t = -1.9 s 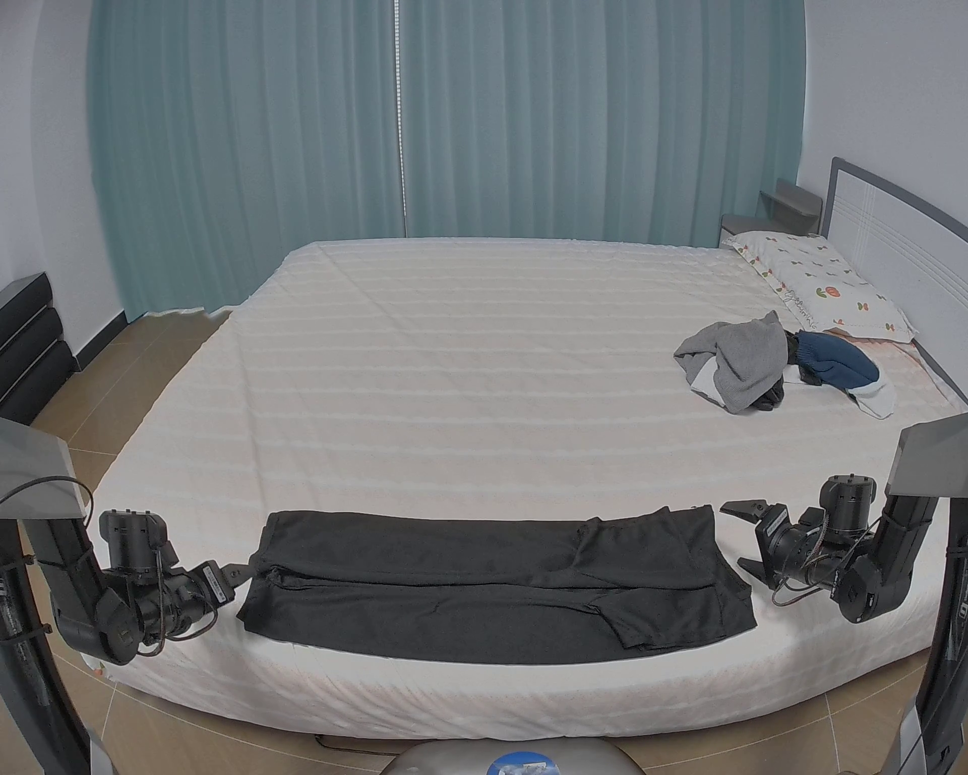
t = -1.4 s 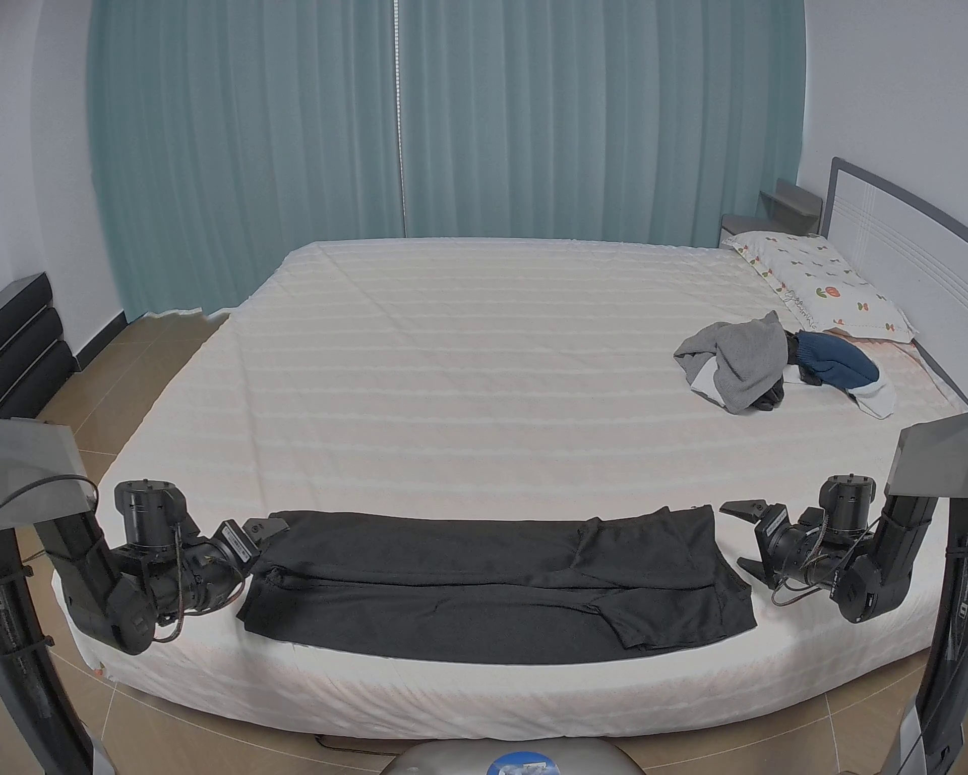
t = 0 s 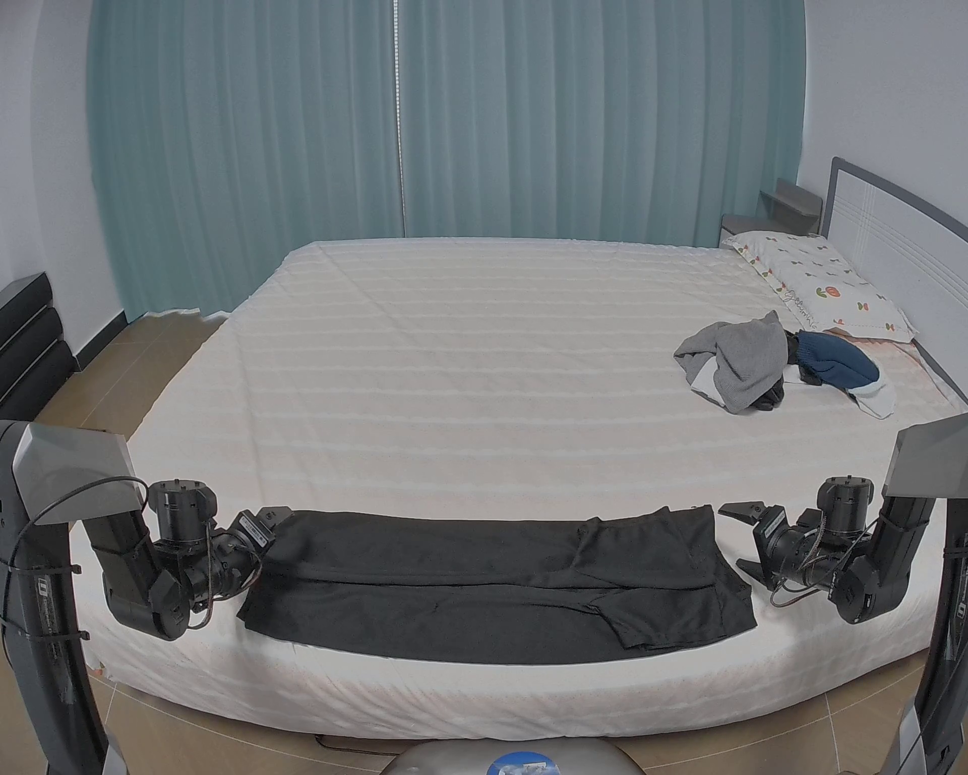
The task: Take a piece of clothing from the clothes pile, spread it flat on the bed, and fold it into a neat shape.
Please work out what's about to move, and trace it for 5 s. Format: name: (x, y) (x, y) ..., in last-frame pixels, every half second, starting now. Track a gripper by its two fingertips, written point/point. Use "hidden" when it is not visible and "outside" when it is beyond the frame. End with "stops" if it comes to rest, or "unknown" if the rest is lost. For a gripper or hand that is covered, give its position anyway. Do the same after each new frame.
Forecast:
black trousers: (502, 587) (502, 587) (502, 587) (502, 587) (502, 587) (501, 579) (501, 568) (493, 566) (457, 566) (423, 566) (384, 569)
robot's left gripper: (252, 556)/(285, 511) (227, 548)/(266, 511) (252, 546)/(300, 529) (257, 557)/(306, 542) (279, 552)/(283, 551) (276, 547)/(280, 545) (282, 533)/(286, 531) (293, 513)/(297, 510) (312, 508)/(317, 505) (370, 492)/(375, 489) (424, 506)/(430, 504)

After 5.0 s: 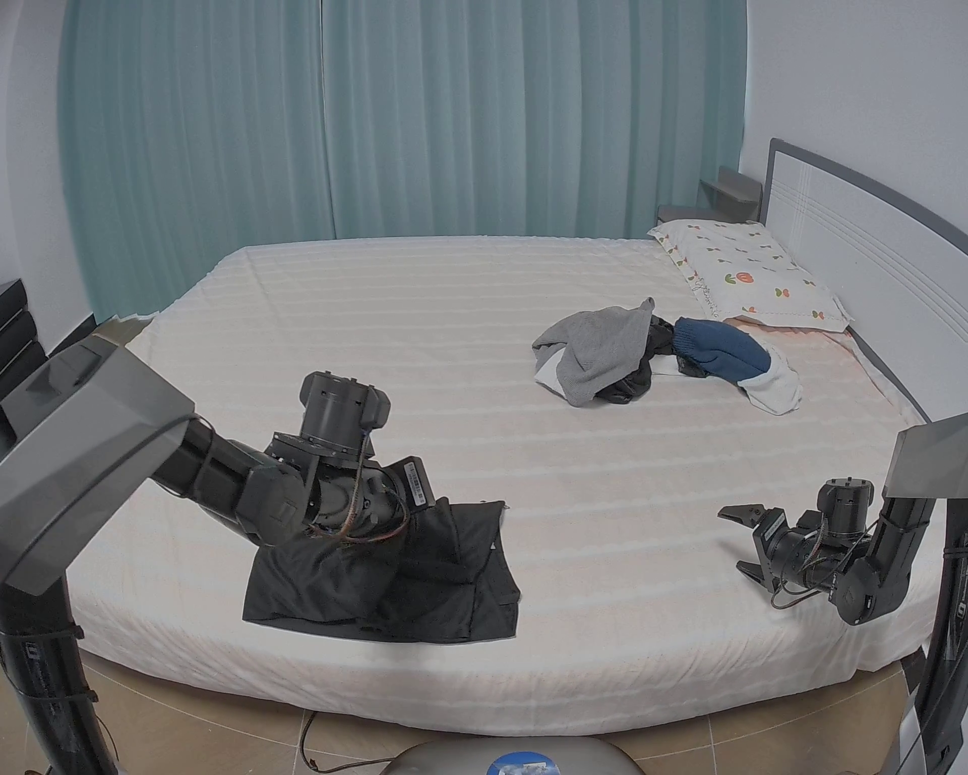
black trousers: (384, 569) (375, 578) (375, 581) (383, 581) (446, 581) (519, 582) (566, 584) (575, 587) (581, 589) (581, 597) (582, 607)
robot's left gripper: (424, 506)/(430, 504) (426, 530)/(486, 503) (378, 519)/(437, 474) (320, 523)/(351, 457) (309, 546)/(337, 483) (314, 553)/(342, 491) (317, 556)/(347, 494) (317, 556)/(347, 494) (318, 556)/(348, 494) (318, 556)/(349, 495) (317, 562)/(351, 504)
robot's right gripper: (724, 507)/(741, 557) (723, 509)/(741, 558) (723, 511)/(740, 559) (711, 509)/(730, 556) (632, 534)/(675, 572) (567, 544)/(632, 562) (595, 568)/(667, 571) (655, 600)/(721, 605) (707, 599)/(764, 611) (690, 528)/(738, 557) (625, 525)/(671, 564)

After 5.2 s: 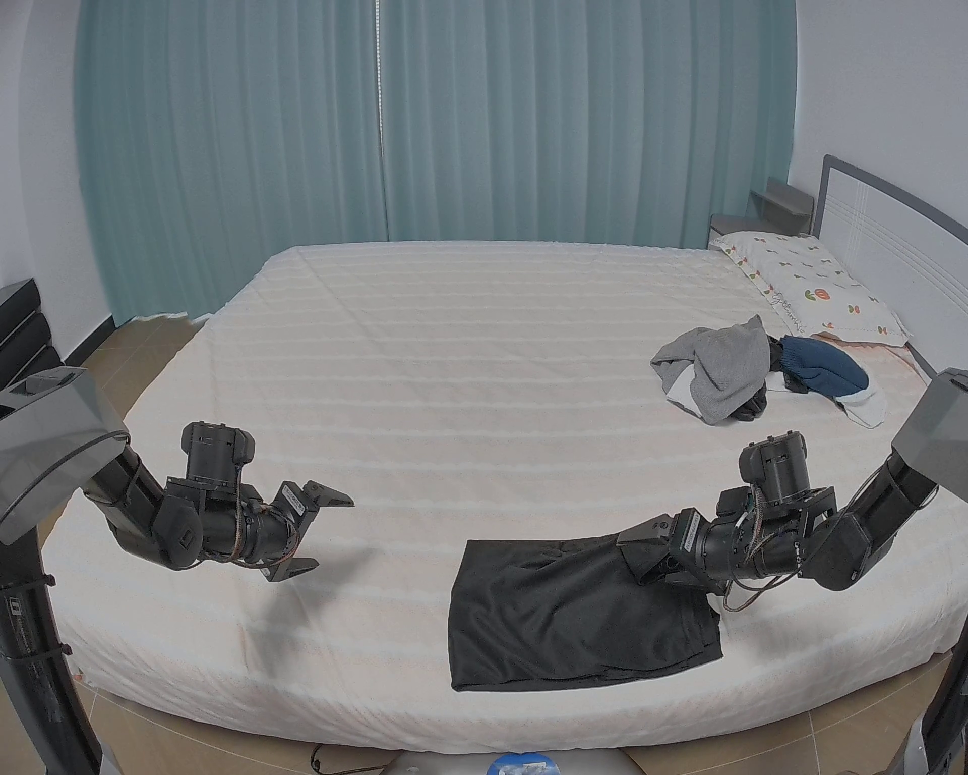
robot's left gripper: (318, 563)/(351, 505) (319, 564)/(354, 509) (320, 565)/(355, 510) (320, 565)/(356, 509) (321, 563)/(356, 507) (339, 561)/(376, 506) (408, 558)/(462, 521) (453, 555)/(509, 523) (472, 545)/(480, 540) (463, 546)/(466, 545) (454, 542)/(457, 541)
robot's right gripper: (621, 534)/(667, 572) (612, 542)/(658, 578) (644, 492)/(680, 536) (669, 492)/(703, 535) (660, 509)/(685, 533) (686, 523)/(688, 525) (686, 526)/(688, 529) (683, 521)/(685, 523) (683, 519)/(685, 521) (681, 513)/(683, 515) (676, 511)/(678, 513)

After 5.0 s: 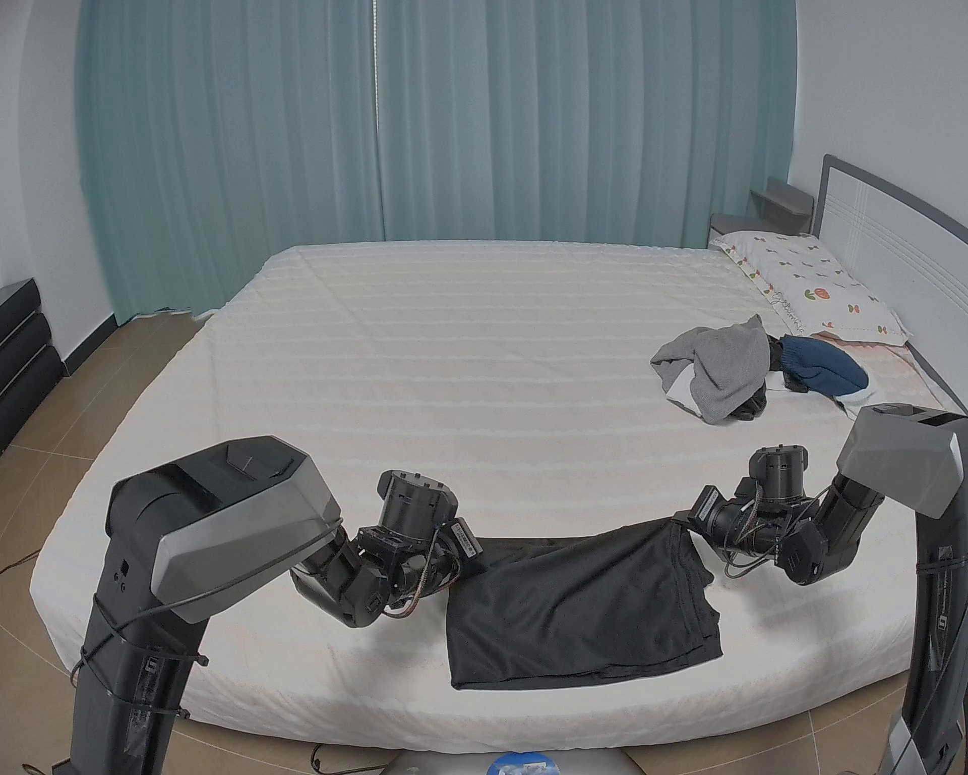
black trousers: (582, 607) (581, 603) (581, 604) (581, 604) (580, 601) (578, 587) (573, 580) (557, 586) stops
robot's left gripper: (454, 542)/(457, 541) (451, 538)/(454, 536) (425, 554)/(477, 517) (395, 562)/(442, 520) (393, 557)/(439, 514) stops
robot's right gripper: (676, 511)/(678, 513) (675, 500)/(677, 502) (667, 487)/(697, 528) (661, 546)/(699, 573) (659, 581)/(701, 594) (661, 576)/(703, 590) (653, 570)/(695, 583) (630, 580)/(674, 591) (636, 600)/(669, 606) (676, 608)/(678, 608) (685, 617)/(687, 617)

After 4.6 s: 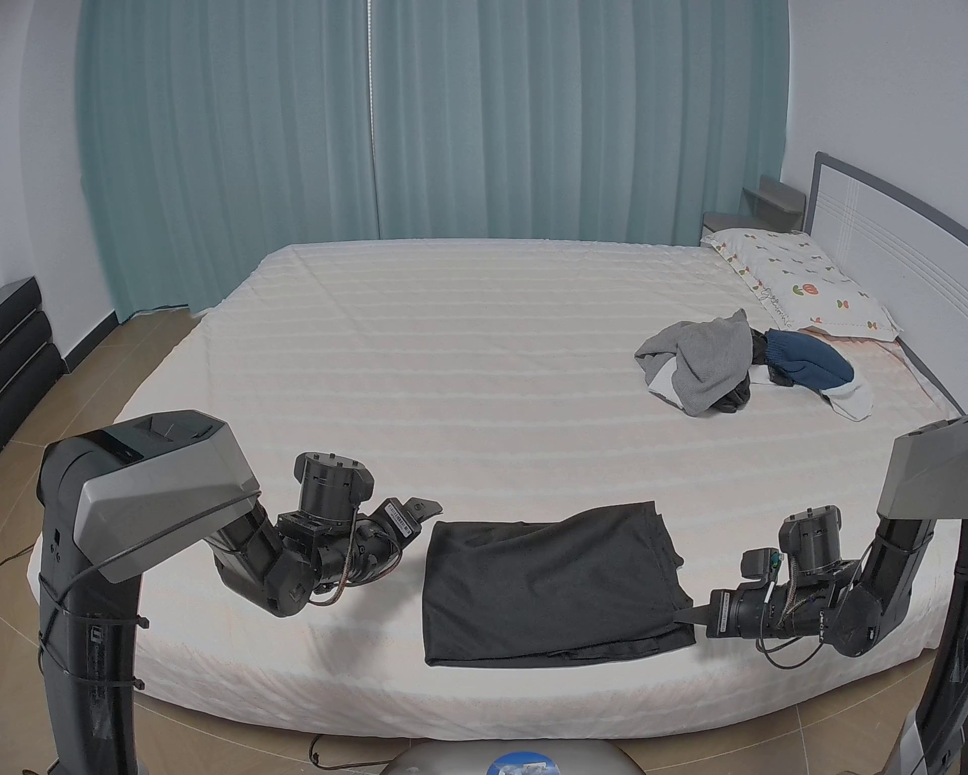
black trousers: (558, 587) (560, 589) (561, 590) (549, 591) (529, 593) (524, 596) stops
robot's left gripper: (392, 553)/(438, 510) (392, 553)/(438, 510) (392, 553)/(438, 509) (394, 548)/(437, 503) (393, 543)/(438, 500) (377, 544)/(423, 502) (386, 551)/(435, 514) (404, 535)/(407, 533) (404, 535)/(407, 533) (404, 537)/(407, 535) (392, 546)/(420, 526)
robot's right gripper: (678, 610)/(681, 610) (686, 620)/(688, 619) (676, 625)/(709, 619) (671, 552)/(712, 571) (642, 510)/(677, 544) (618, 497)/(655, 530) (607, 496)/(639, 531) (605, 497)/(637, 531) (623, 509)/(625, 511) (627, 500)/(628, 502) (619, 491)/(635, 509)

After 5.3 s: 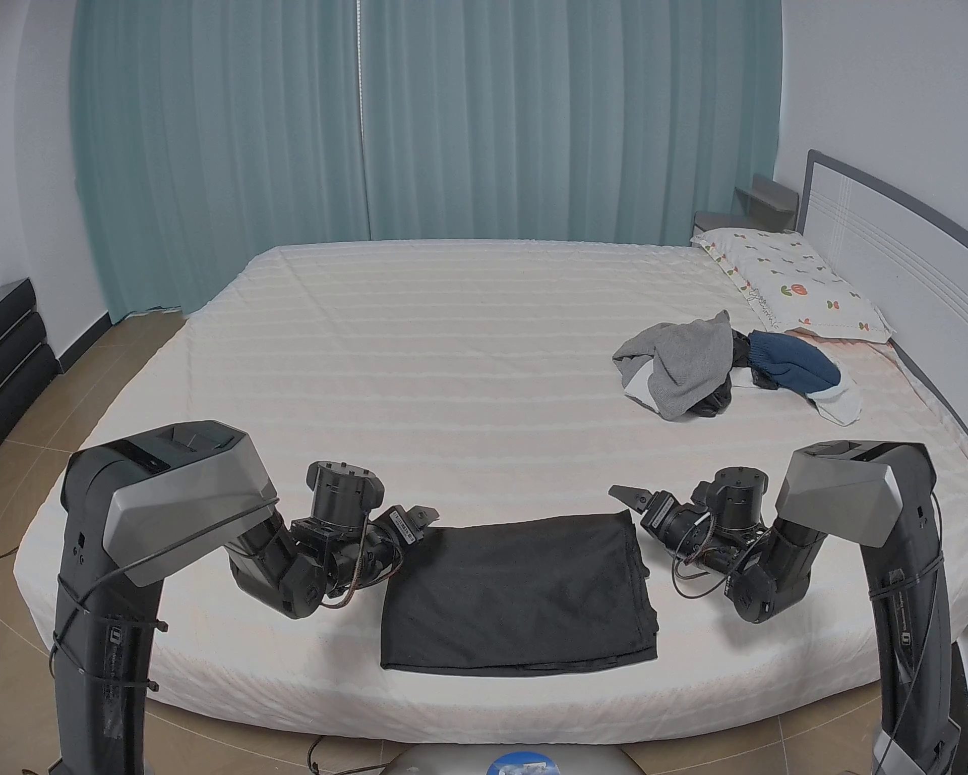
robot's left gripper: (381, 553)/(430, 515) (373, 548)/(417, 506) stops
robot's right gripper: (617, 486)/(649, 519) (632, 568)/(667, 587) (620, 607)/(659, 614) (630, 625)/(645, 626) (648, 636)/(650, 636) (659, 632)/(661, 632) (640, 606)/(680, 602) (614, 512)/(652, 530) (607, 512)/(631, 526) (621, 513)/(623, 515) (613, 500)/(640, 519)

